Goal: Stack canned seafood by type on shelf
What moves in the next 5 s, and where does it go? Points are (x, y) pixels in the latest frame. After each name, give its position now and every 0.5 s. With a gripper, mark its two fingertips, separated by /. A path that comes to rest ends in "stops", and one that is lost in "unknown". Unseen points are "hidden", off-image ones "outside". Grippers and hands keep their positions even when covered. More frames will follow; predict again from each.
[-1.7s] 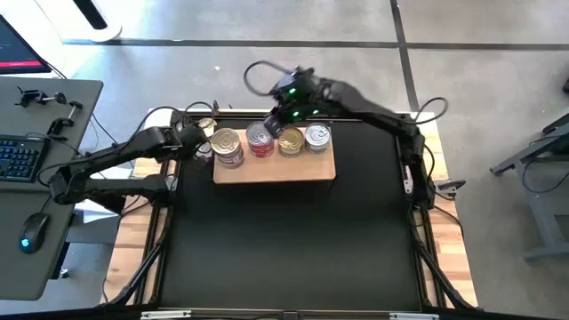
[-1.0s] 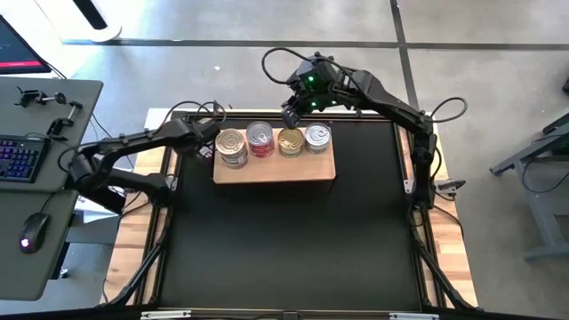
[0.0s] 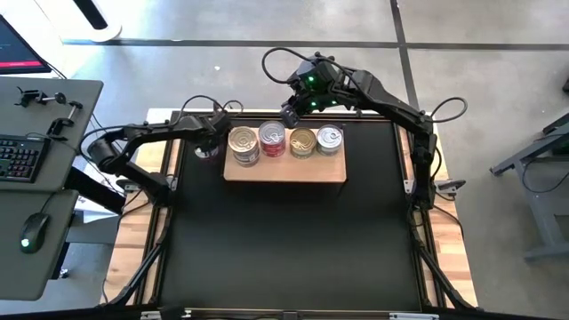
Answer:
short red can: (207, 151) (207, 154) (201, 162) (198, 175) (198, 186) (200, 208) (205, 236) (222, 254) (250, 261) (285, 252) (285, 252)
left gripper: (218, 149)/(196, 150) (218, 153)/(195, 152) (212, 162)/(190, 159) (210, 175)/(187, 173) (209, 186)/(186, 185) (211, 206)/(189, 208) (215, 230)/(196, 240) (231, 247)/(211, 263) (257, 253)/(238, 270) (287, 242)/(274, 265) (262, 238)/(252, 268)
right gripper: (289, 127)/(293, 128) (288, 130)/(292, 131) (288, 134)/(291, 135) (287, 135)/(291, 136) (286, 135)/(290, 135) (286, 135)/(289, 135) (286, 135)/(290, 136) (301, 179)/(305, 181) (318, 224)/(321, 231) (354, 245)/(357, 260) (322, 248)/(326, 267)

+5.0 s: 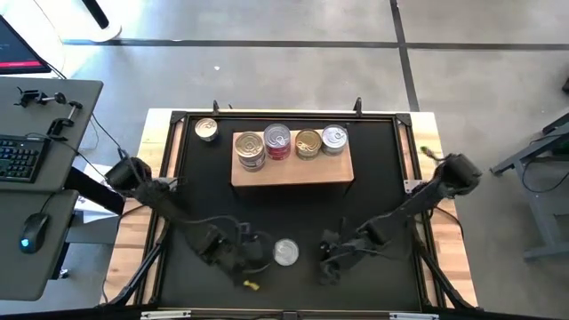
short red can: (285, 252) (285, 252) (286, 252) (288, 253) (289, 254) (289, 255) (285, 256) (282, 253) (281, 251) (289, 247) (301, 239)
left gripper: (262, 238)/(252, 268) (262, 238)/(253, 267) (262, 239)/(254, 266) (267, 241)/(259, 265) (270, 242)/(263, 264) (270, 242)/(264, 264) (272, 242)/(265, 264) (275, 241)/(268, 263) (278, 240)/(270, 263) (281, 239)/(274, 261) (289, 236)/(285, 259)
right gripper: (322, 248)/(326, 267) (308, 244)/(312, 264) (296, 241)/(302, 262) (298, 241)/(303, 263) (299, 242)/(304, 263) (297, 244)/(302, 265) (291, 244)/(297, 265) (286, 241)/(290, 263) (283, 238)/(287, 260) (294, 233)/(298, 255) (312, 240)/(315, 262)

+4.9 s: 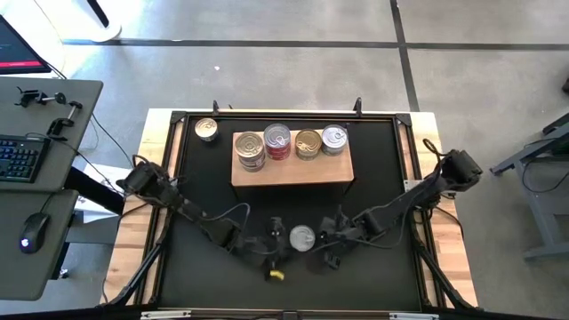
short red can: (301, 238) (299, 240) (293, 246) (294, 256) (294, 262) (295, 261) (296, 262) (297, 263) (296, 259) (292, 245) (285, 195)
left gripper: (289, 236)/(284, 260) (292, 235)/(287, 256) (284, 237)/(281, 257) (284, 242)/(279, 260) (270, 244)/(264, 265) (263, 244)/(257, 265) (263, 243)/(257, 264) (266, 241)/(259, 264) (264, 235)/(256, 256) (254, 223)/(246, 238) (241, 208)/(235, 216)
right gripper: (313, 240)/(316, 262) (309, 241)/(312, 263) (303, 238)/(308, 260) (301, 240)/(307, 261) (307, 234)/(315, 255) (298, 248)/(308, 270) (295, 252)/(305, 273) (293, 253)/(303, 272) (292, 248)/(300, 267) (290, 235)/(296, 256) (287, 184)/(287, 204)

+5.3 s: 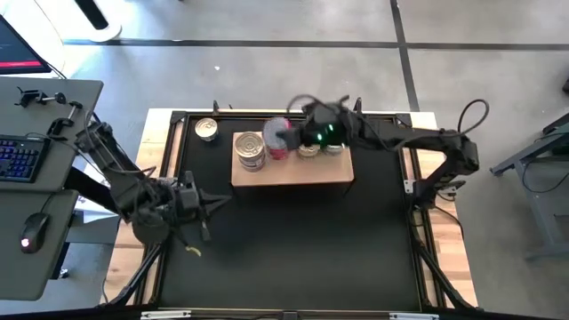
left gripper: (231, 196)/(229, 200) (239, 227)/(237, 230) (242, 234)/(241, 236) (243, 234)/(241, 236) (243, 234)/(241, 236) (243, 233)/(241, 236) (243, 233)/(241, 236) (242, 232)/(240, 235) (233, 180)/(229, 185) (188, 165)/(177, 173) (211, 136)/(196, 136)
right gripper: (284, 120)/(277, 137) (279, 116)/(274, 132) (276, 116)/(271, 132) (276, 116)/(271, 133) (276, 117)/(270, 135) (285, 115)/(276, 135) (292, 115)/(282, 130) (296, 114)/(285, 130) (325, 132)/(317, 155) (337, 159)/(330, 182) (344, 161)/(339, 182)

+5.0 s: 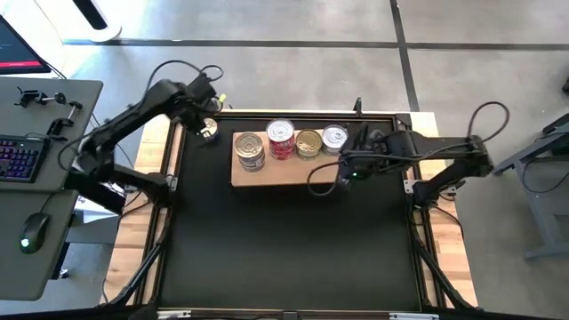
short red can: (280, 133) (280, 133) (280, 133) (280, 133) (281, 135) (285, 140) (287, 143) stops
small gold can: (206, 130) (206, 130) hidden hidden (196, 147) (196, 153) (200, 156) (205, 160) (208, 169) (211, 177) (212, 173)
wooden shelf: (293, 160) (293, 160) (293, 160) (293, 160) (294, 161) (298, 166) stops
tall gold-lidded can: (250, 151) (250, 151) (250, 151) (250, 151) (251, 153) (256, 161) (258, 165) stops
red can with silver lid: (282, 143) (282, 143) (282, 143) (282, 143) (283, 145) (286, 150) (288, 153) stops
left gripper: (211, 136)/(196, 136) (219, 139)/(202, 140) (219, 137)/(199, 138) (218, 137)/(197, 137) (210, 153)/(190, 144) (208, 161)/(188, 151) (212, 161)/(192, 153) (217, 162)/(196, 158) (218, 168)/(199, 169) (218, 171)/(204, 184) (216, 166)/(206, 183)
right gripper: (344, 161)/(339, 182) (347, 173)/(344, 198) (337, 168)/(333, 185) (329, 162)/(324, 172) (329, 164)/(322, 173) (331, 166)/(325, 177) (339, 164)/(333, 175) (346, 160)/(341, 172) stops

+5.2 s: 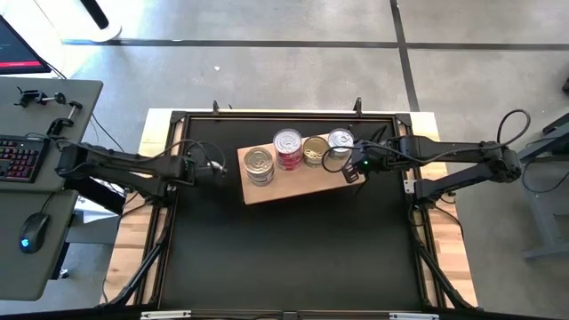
short red can: (288, 144) (288, 144) (288, 144) (288, 144) (288, 144) (288, 144) (288, 144) (287, 143) (280, 137) (278, 132) (278, 132)
small gold can: (212, 171) (214, 187) (220, 244) (246, 254) (268, 239) stops
wooden shelf: (301, 169) (301, 169) (301, 169) (301, 169) (301, 169) (301, 169) (301, 169) (300, 168) (292, 163) (288, 158) (288, 158)
tall gold-lidded can: (259, 166) (259, 166) (259, 166) (259, 166) (259, 166) (259, 166) (259, 166) (257, 164) (250, 155) (247, 148) (247, 148)
red can with silver lid: (289, 154) (289, 154) (289, 154) (289, 154) (289, 154) (289, 154) (289, 154) (288, 153) (281, 147) (279, 142) (279, 142)
short gold-lidded can: (316, 151) (316, 151) (316, 151) (316, 151) (316, 151) (316, 151) (316, 151) (314, 151) (309, 148) stops
left gripper: (215, 164)/(207, 181) (217, 177)/(211, 197) (224, 234)/(212, 255) (247, 243)/(237, 266) (266, 227)/(258, 252) (260, 212)/(250, 247) (262, 207)/(258, 244) (253, 200)/(255, 236) (239, 188)/(246, 222) (236, 185)/(246, 217) (241, 206)/(244, 240)
right gripper: (346, 160)/(340, 172) (346, 162)/(340, 173) (343, 164)/(338, 175) (324, 178)/(321, 184) (314, 186)/(314, 189) (313, 178)/(314, 181) (313, 182)/(314, 185) (314, 186)/(315, 189) (314, 186)/(315, 189) (312, 187)/(313, 190) (306, 192)/(307, 196)

